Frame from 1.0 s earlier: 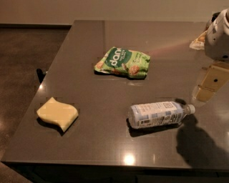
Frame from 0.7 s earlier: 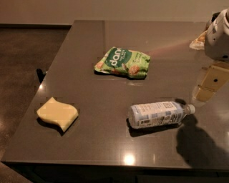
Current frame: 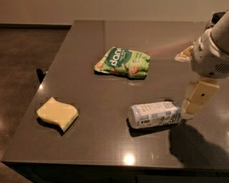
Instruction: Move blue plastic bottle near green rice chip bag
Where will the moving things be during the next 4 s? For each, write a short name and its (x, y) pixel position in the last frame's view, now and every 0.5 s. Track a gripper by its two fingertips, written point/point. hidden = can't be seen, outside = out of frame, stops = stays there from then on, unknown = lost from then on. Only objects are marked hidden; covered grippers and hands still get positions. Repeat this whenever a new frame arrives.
blue plastic bottle: (160, 114) (160, 114) (160, 114) (160, 112) (160, 103) (159, 90) (156, 82) (159, 79) (160, 76)
robot gripper: (186, 118)/(176, 59) (178, 132)/(164, 76) (175, 139)/(160, 85) (169, 127)/(159, 93) (166, 113)/(160, 91) (163, 99)/(159, 79) (161, 91)/(156, 72) (163, 88)/(159, 70) (165, 85)/(160, 68)

